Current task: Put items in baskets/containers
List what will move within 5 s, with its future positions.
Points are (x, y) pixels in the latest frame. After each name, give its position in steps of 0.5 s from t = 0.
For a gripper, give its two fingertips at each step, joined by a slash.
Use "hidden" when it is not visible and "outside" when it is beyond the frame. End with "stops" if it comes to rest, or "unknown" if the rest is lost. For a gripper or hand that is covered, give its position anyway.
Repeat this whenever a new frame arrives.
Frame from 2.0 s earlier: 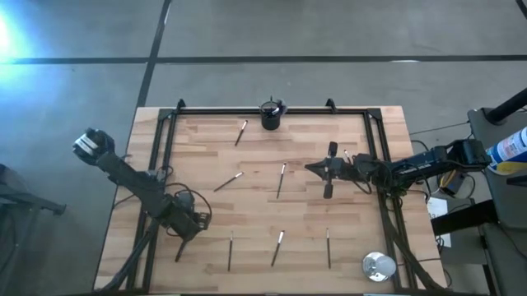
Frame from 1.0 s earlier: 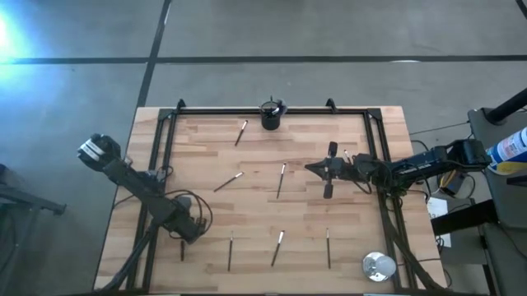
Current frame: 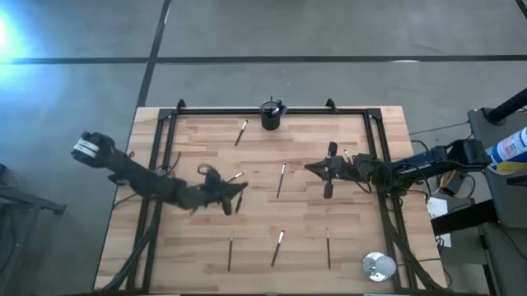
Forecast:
thick black makeup brush: (240, 199) (254, 141) (273, 102) (271, 104) (271, 108) stops
robot's left gripper: (245, 185)/(245, 185) (255, 131)/(255, 131) (271, 94)/(271, 94) (270, 95)/(270, 95) (270, 99)/(270, 99) (269, 97)/(270, 99) (265, 117)/(265, 118) (258, 154)/(258, 154) stops
robot's right gripper: (304, 166)/(304, 166) (305, 166)/(305, 166) (305, 166)/(305, 166) (305, 168)/(305, 168) (305, 168)/(305, 168) (305, 168)/(305, 168) (305, 169)/(305, 168) (307, 168)/(307, 168) (338, 156)/(339, 156) (343, 152)/(348, 151) (343, 153)/(346, 153)

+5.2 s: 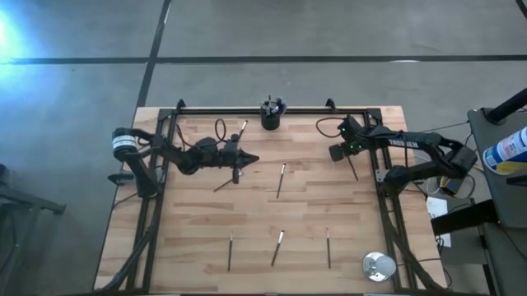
thin black and silver brush: (351, 165) (340, 164) (322, 165) (303, 167) (298, 162) (297, 159) (288, 134) (273, 106) (269, 102) (270, 107) (270, 112)
robot's left gripper: (260, 158)/(260, 158) (264, 158)/(264, 158) (278, 166)/(278, 167) (295, 158)/(295, 163) (299, 157)/(299, 162) (300, 159)/(300, 160) (289, 130)/(289, 131) (271, 95)/(271, 95) (268, 96)/(269, 96) (268, 101)/(268, 102) (265, 99)/(267, 102)
robot's right gripper: (343, 151)/(344, 151) (330, 150)/(330, 150) (309, 155)/(309, 155) (300, 159)/(300, 159) stops

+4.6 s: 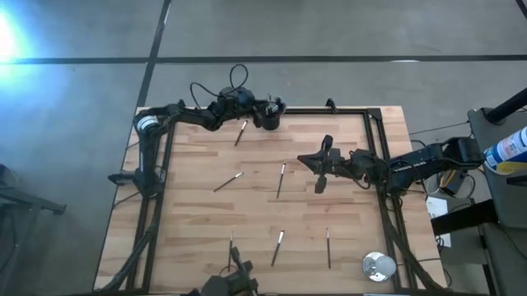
thin black and silver brush: (229, 182) (229, 182) (229, 182) (229, 182) (229, 182) (229, 182) (237, 176) (248, 173) (257, 171) (265, 169) (266, 168)
robot's left gripper: (267, 102)/(269, 104) (263, 98)/(265, 101) (247, 124)/(248, 126) (234, 174)/(235, 175) (238, 171)/(241, 174) (241, 172)/(244, 175) (250, 168)/(250, 168) (256, 160)/(256, 160) (265, 162)/(265, 162) (269, 162)/(269, 162) (268, 155)/(268, 156)
robot's right gripper: (298, 157)/(298, 157) (297, 158)/(297, 158) (296, 166)/(296, 166) (291, 179)/(291, 179) (287, 179)/(287, 179) (287, 179)/(287, 179) (288, 179)/(288, 179) (288, 180)/(288, 180) (272, 172)/(272, 167) (265, 167)/(265, 162) (266, 162)/(266, 162)

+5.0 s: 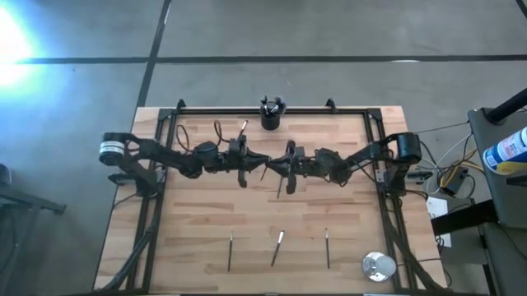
thin black and silver brush: (266, 168) (267, 134) (269, 108) (269, 111) stops
robot's left gripper: (268, 155)/(268, 156) (250, 152)/(250, 156) (250, 152)/(250, 156) (250, 153)/(250, 157) (250, 155)/(251, 158) (253, 167)/(253, 168) (237, 205)/(237, 205) (236, 233)/(241, 235) (232, 237)/(239, 237) (231, 235)/(234, 235) (241, 220)/(242, 220)
robot's right gripper: (266, 162)/(266, 162) (277, 116)/(277, 115) (271, 100)/(271, 100) (271, 103)/(273, 101) (277, 109)/(277, 108) (293, 151)/(293, 151) (302, 153)/(302, 153) (300, 159)/(300, 159) (303, 166)/(303, 166) (304, 167)/(304, 167) (299, 163)/(299, 163)

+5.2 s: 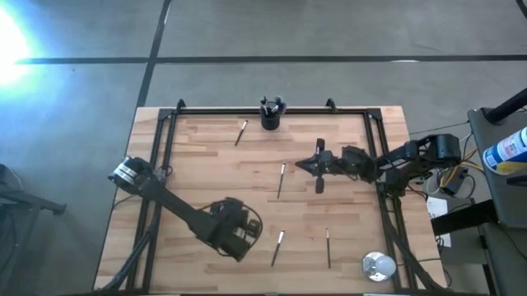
thin black and silver brush: hidden (263, 224) (273, 226) (279, 231) (277, 227) (278, 226) (279, 226) (279, 226) (279, 224) (279, 217) (275, 213)
robot's left gripper: (248, 212)/(248, 212) (256, 200)/(256, 200) (264, 231)/(269, 234) (266, 233)/(271, 238) (266, 235)/(266, 235) (265, 235)/(265, 236) (265, 236)/(265, 236) (266, 235)/(266, 235) (266, 235)/(266, 235) (263, 224)/(265, 227) (265, 207)/(267, 209)
robot's right gripper: (295, 164)/(295, 164) (288, 178)/(288, 178) (289, 179)/(289, 179) (289, 178)/(289, 178) (290, 180)/(290, 180) (301, 209)/(298, 203) (299, 213)/(296, 208) (293, 222)/(289, 216) (291, 220)/(291, 219) (294, 212)/(294, 211) (293, 204)/(293, 203)

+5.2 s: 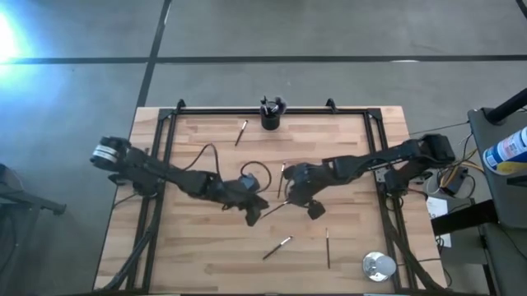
thin black and silver brush: (272, 211) (261, 209) (264, 199) (267, 189) (263, 149) (263, 122) (266, 115) (270, 109) stops
robot's left gripper: (267, 203)/(268, 206) (265, 201)/(266, 204) (267, 201)/(268, 204) (269, 194)/(269, 194) (264, 148)/(265, 149) (269, 100)/(269, 100) (276, 97)/(276, 97) (276, 102)/(277, 104) (274, 97)/(275, 100) (261, 123)/(261, 123) (254, 137)/(254, 137)
robot's right gripper: (287, 203)/(287, 203) (276, 201)/(276, 201) (273, 200)/(273, 200) (278, 196)/(276, 192) (285, 177)/(285, 176) (284, 162)/(284, 162) (283, 156)/(283, 156) (284, 154)/(284, 154) (285, 156)/(285, 156) (294, 169)/(294, 169) (320, 209)/(320, 209)

